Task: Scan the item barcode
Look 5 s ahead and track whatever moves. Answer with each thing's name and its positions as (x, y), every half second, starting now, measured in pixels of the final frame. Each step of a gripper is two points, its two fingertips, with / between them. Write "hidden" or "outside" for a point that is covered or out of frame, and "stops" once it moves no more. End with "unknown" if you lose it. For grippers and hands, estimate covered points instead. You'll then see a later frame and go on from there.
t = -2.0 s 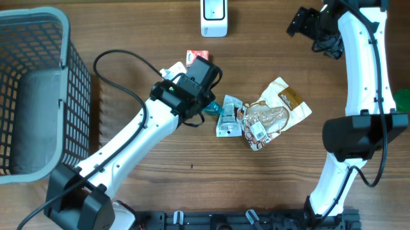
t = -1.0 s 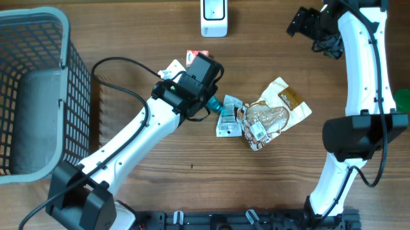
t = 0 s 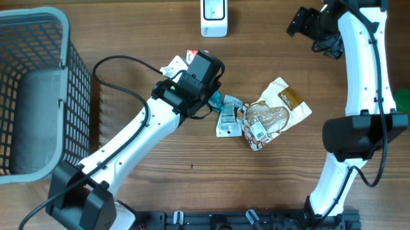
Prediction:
robot's left gripper: (199, 92)/(211, 79) (190, 92)/(209, 72) (155, 76)/(179, 53) (117, 63)/(154, 50) (88, 78)/(127, 62) (95, 77)/(133, 61) (95, 78)/(133, 62) stops
robot's right gripper: (293, 36)/(323, 52) (293, 36)/(323, 52) (284, 41)/(316, 55) (239, 45)/(272, 61) (199, 67)/(228, 91) (199, 74)/(224, 97) (201, 78)/(226, 99) (202, 82)/(226, 101) (201, 82)/(225, 100) (201, 84)/(224, 102) (203, 85)/(222, 100)

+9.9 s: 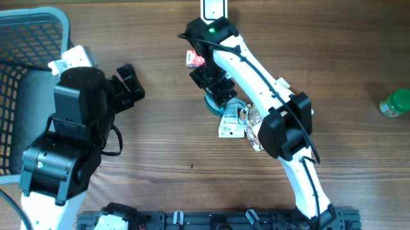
blue mouthwash bottle: (215, 98) (216, 98) (211, 100) (210, 98) (212, 91) (208, 83) (206, 70) (204, 58) (202, 47) (201, 36) (213, 15)
robot's left gripper: (91, 84)/(130, 68) (91, 85)/(130, 68) (90, 85)/(129, 68) (90, 86)/(129, 69) (90, 91)/(129, 76) (90, 97)/(129, 82) stops
robot's right gripper: (203, 89)/(221, 107) (204, 90)/(220, 107) (202, 92)/(219, 108) (202, 90)/(220, 104) (205, 80)/(223, 96) (202, 74)/(218, 92) (208, 55)/(220, 78) (205, 48)/(214, 72) (205, 43)/(214, 69) (203, 28)/(212, 48) (210, 15)/(224, 29)

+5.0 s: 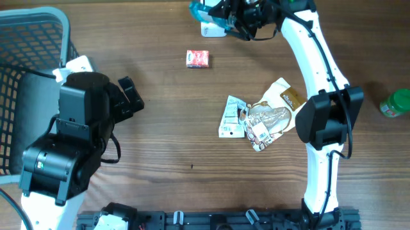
blue mouthwash bottle: (213, 15) (225, 1) hidden hidden (190, 0) (196, 0) (202, 2) (206, 8) (209, 15) (209, 16) (215, 15)
robot's right gripper: (210, 15)/(224, 29) outside/(237, 7) outside outside (192, 9)/(211, 2) (209, 5)/outside (207, 16)/(219, 6) (209, 21)/(219, 7) (216, 22)/(225, 6) (215, 22)/(222, 6) (217, 24)/(226, 13)

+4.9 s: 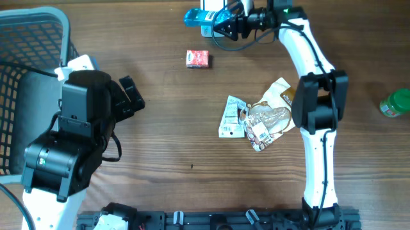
blue mouthwash bottle: (209, 17) (237, 4) (293, 13) (354, 39) (371, 68) (375, 84) (350, 86) stops
robot's right gripper: (215, 28)/(223, 15) (242, 5)/outside (283, 27)/(310, 27) (350, 38)/(372, 51) (374, 67)/(391, 84) (363, 66)/(385, 89) (356, 63)/(379, 85) (317, 20)/(346, 45) (215, 45)/(244, 57) (185, 40)/(214, 45) (187, 47)/(214, 50)

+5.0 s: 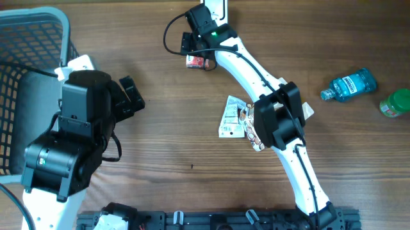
small red box: (197, 59) hidden hidden hidden (208, 74) (214, 79) (213, 87) (209, 76) hidden hidden (224, 54)
robot's right gripper: (187, 47)/(214, 50) (180, 58)/(207, 59) (186, 57)/(208, 58) (188, 59)/(208, 60) (194, 65)/(213, 66) (203, 77)/(224, 78) (202, 86)/(223, 91) (200, 82)/(220, 88) (192, 17)/(214, 16) (199, 1)/outside outside

